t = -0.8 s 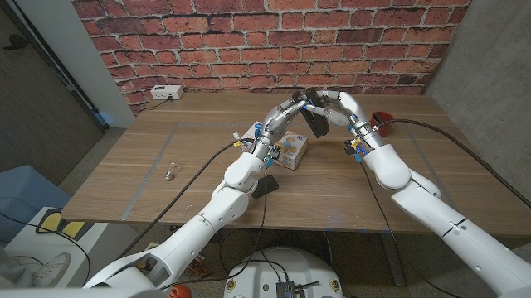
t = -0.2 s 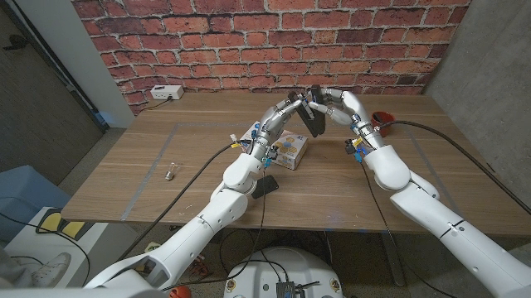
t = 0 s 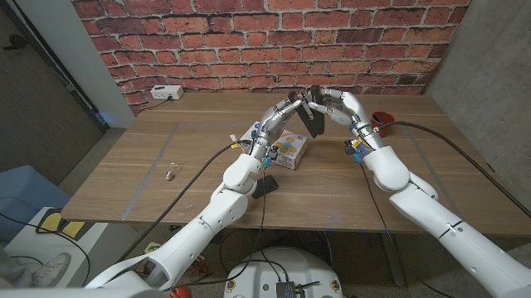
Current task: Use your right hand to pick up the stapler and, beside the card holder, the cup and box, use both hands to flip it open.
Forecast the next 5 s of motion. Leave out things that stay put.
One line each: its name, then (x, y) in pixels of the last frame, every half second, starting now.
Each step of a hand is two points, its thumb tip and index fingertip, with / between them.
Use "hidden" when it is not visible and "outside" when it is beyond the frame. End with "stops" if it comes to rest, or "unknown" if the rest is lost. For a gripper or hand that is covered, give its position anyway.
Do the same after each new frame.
black stapler: (311, 113) (309, 113) (309, 110) (308, 108) (309, 105) (308, 104) (308, 103) (309, 100) (310, 97) (311, 94) (312, 92)
left robot hand: (300, 102)/(297, 97) (299, 102)/(295, 97) (296, 101)/(290, 97) (293, 99)/(286, 96) (289, 97)/(281, 94) (285, 96)/(278, 94) (281, 97)/(275, 94) (277, 97)/(272, 91) (276, 95)/(271, 90) stops
right robot hand: (309, 103)/(314, 92) (310, 103)/(314, 91) (313, 99)/(317, 89) (316, 96)/(320, 87) (321, 94)/(324, 84) (323, 92)/(324, 84) (324, 91)/(326, 83) (328, 89)/(329, 81) (332, 87)/(334, 80) (337, 85)/(338, 79) (340, 84)/(341, 79)

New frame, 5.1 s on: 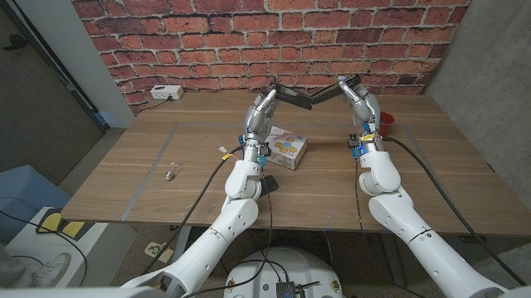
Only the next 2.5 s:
black stapler: (313, 92) (311, 89) (307, 88) (303, 87) (298, 86) (295, 85)
left robot hand: (275, 91)/(269, 87) (273, 88)/(266, 84) (269, 85)/(264, 82) (265, 83)/(262, 77) (262, 80)/(260, 73) (260, 79)/(259, 70)
right robot hand: (341, 84)/(341, 79) (343, 83)/(342, 79) (340, 84)/(339, 79) (337, 86)/(334, 86) (333, 88)/(329, 93) (331, 89)/(326, 98)

